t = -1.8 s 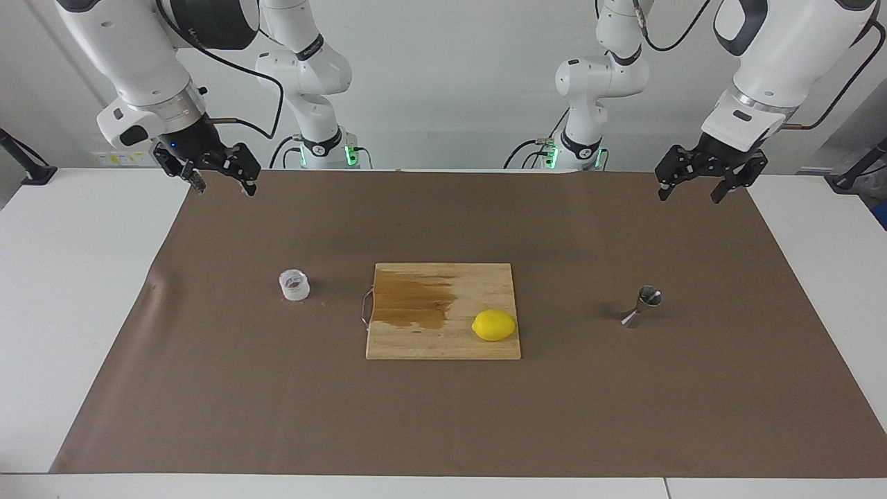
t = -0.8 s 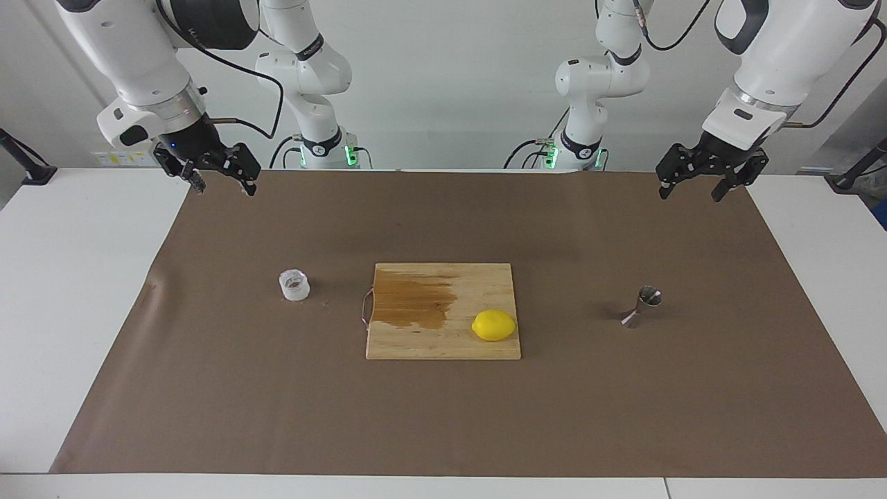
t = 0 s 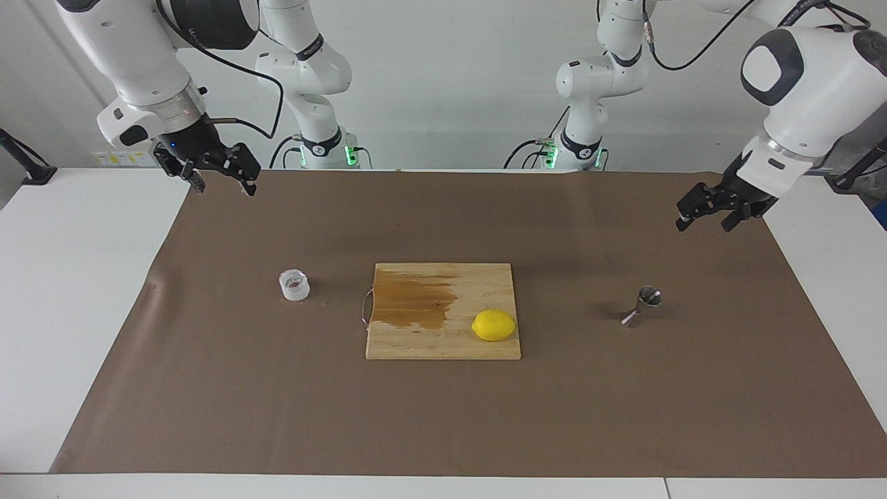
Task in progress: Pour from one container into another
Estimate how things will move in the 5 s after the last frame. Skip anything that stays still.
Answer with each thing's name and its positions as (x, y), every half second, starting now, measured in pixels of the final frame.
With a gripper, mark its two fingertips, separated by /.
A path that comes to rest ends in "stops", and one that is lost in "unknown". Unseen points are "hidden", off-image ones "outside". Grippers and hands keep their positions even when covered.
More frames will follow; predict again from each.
robot's left gripper: (683, 226)/(725, 226) (681, 265)/(705, 258) (691, 278)/(682, 257) (689, 296)/(658, 267) (686, 298)/(651, 271) (668, 304)/(633, 277) (666, 309)/(631, 282) stops

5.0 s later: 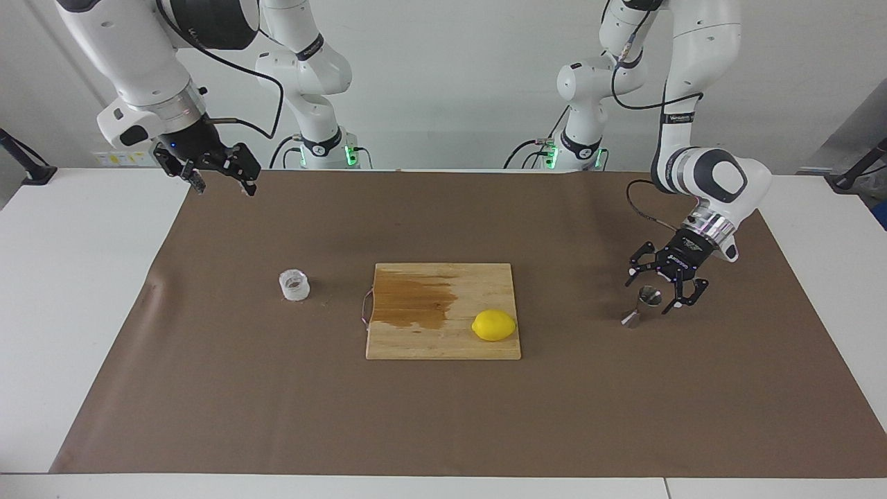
metal jigger: (640, 306) (640, 306) (640, 307) (640, 308) (639, 310) (604, 300) (531, 281) (470, 271) (430, 281) (419, 289) (419, 290)
robot's left gripper: (666, 314)/(631, 288) (665, 314)/(632, 291) (662, 314)/(633, 293) (656, 312)/(636, 298) (657, 314)/(637, 299) (622, 308)/(603, 291) (540, 289)/(522, 272) (479, 276)/(463, 258) (429, 290)/(414, 272) (422, 300)/(407, 283) (421, 301)/(406, 285)

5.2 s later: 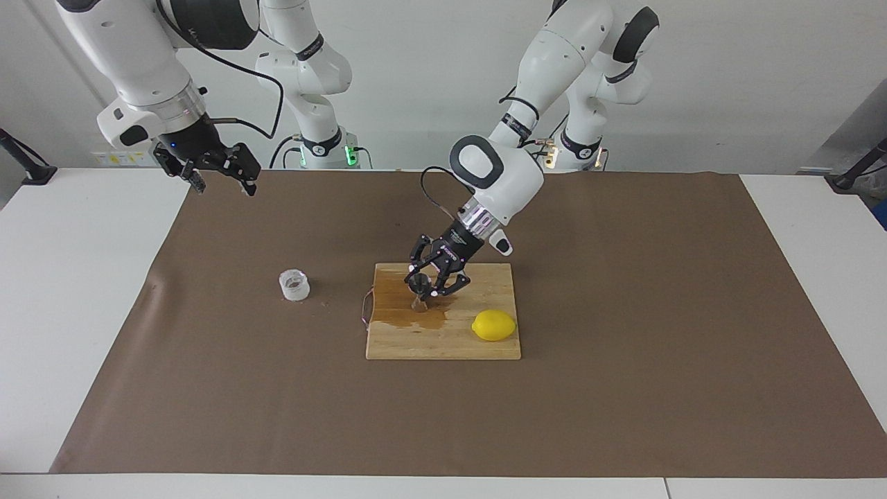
robot's left gripper: (422, 302)/(407, 285) (423, 302)/(407, 285) (432, 305)/(405, 276) (427, 302)/(400, 272) (416, 293)/(398, 262) (460, 297)/(461, 268) (537, 300)/(542, 272) (613, 297)/(628, 275) (677, 283)/(704, 269) (681, 239)/(726, 237) (673, 207)/(722, 209)
robot's right gripper: (204, 189)/(251, 191) (204, 189)/(251, 191) (204, 189)/(251, 191) (204, 189)/(251, 191) (204, 189)/(251, 191) (204, 189)/(251, 191) (204, 189)/(251, 191) (206, 187)/(253, 189) (199, 190)/(249, 185) (196, 214)/(241, 193) (220, 248)/(250, 217)

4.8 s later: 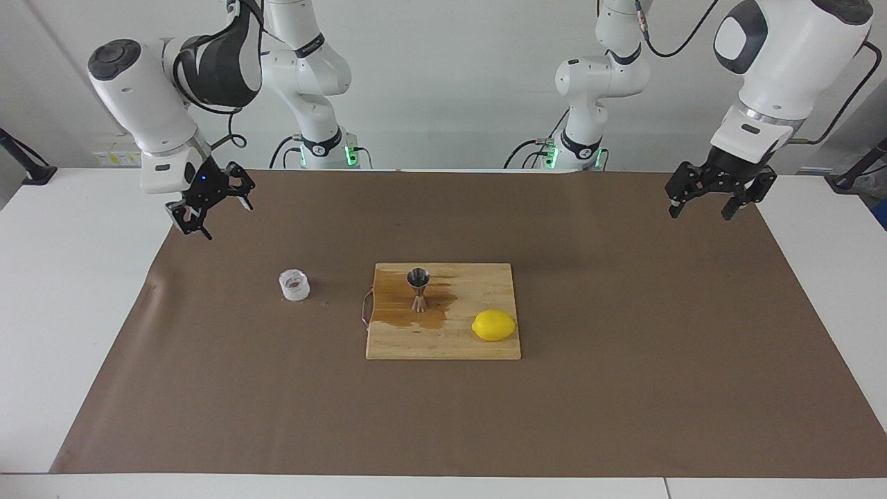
small clear cup: (294, 284) (294, 284) (294, 284) (294, 284) (294, 284) (294, 284) (297, 284) (331, 278) (361, 267) (392, 260) (396, 259)
robot's left gripper: (677, 214)/(726, 216) (670, 197)/(719, 199) (666, 178)/(714, 181) stops
robot's right gripper: (210, 236)/(248, 209) (226, 267)/(249, 233) (260, 281)/(275, 246) (279, 300)/(290, 267) (291, 303)/(300, 271) (300, 303)/(306, 273) (306, 299)/(310, 282) (339, 295)/(345, 275) (363, 285)/(372, 265) (385, 280)/(395, 261) (387, 279)/(395, 261)

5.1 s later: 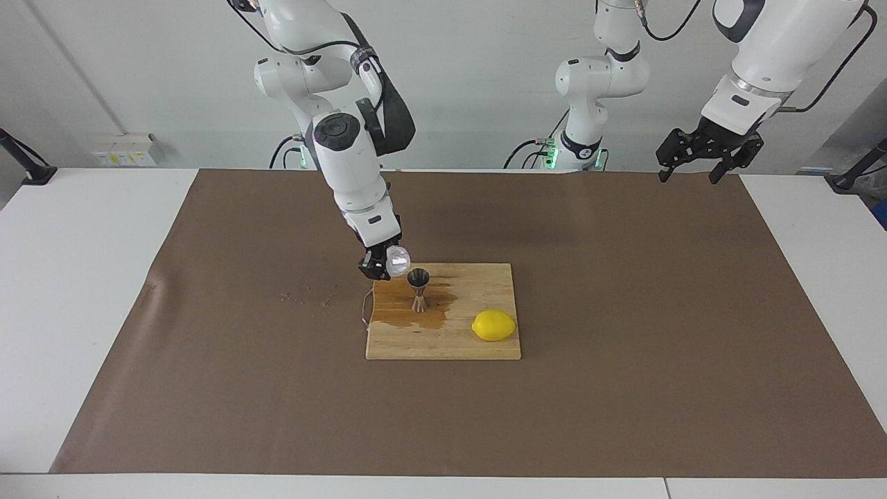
small clear cup: (396, 259) (397, 257) (402, 255) (402, 258) (402, 258) (403, 259) (405, 259) (401, 263) (372, 273) (320, 282) (304, 284)
robot's right gripper: (386, 279)/(394, 261) (374, 274)/(384, 257) (388, 272)/(398, 256) (388, 274)/(398, 257) (387, 275)/(397, 259) (387, 276)/(397, 259) (388, 276)/(397, 259) (394, 284)/(401, 266) (373, 292)/(380, 273) (320, 302)/(326, 283) (297, 298)/(302, 281)

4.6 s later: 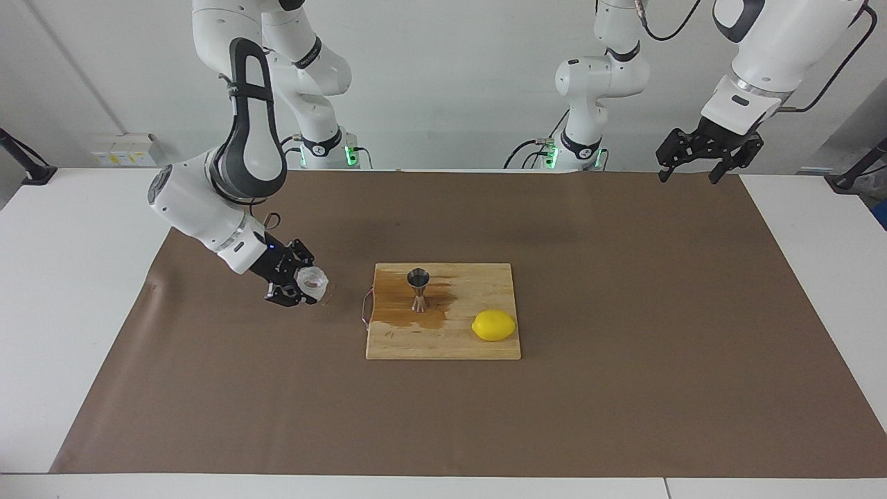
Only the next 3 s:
small clear cup: (312, 283) (302, 285) (293, 287) stops
robot's right gripper: (315, 302)/(321, 283) (297, 299)/(302, 282) (296, 307)/(304, 278) (280, 278)/(297, 244) (262, 269)/(293, 243) (258, 241)/(299, 232) (231, 193)/(278, 194)

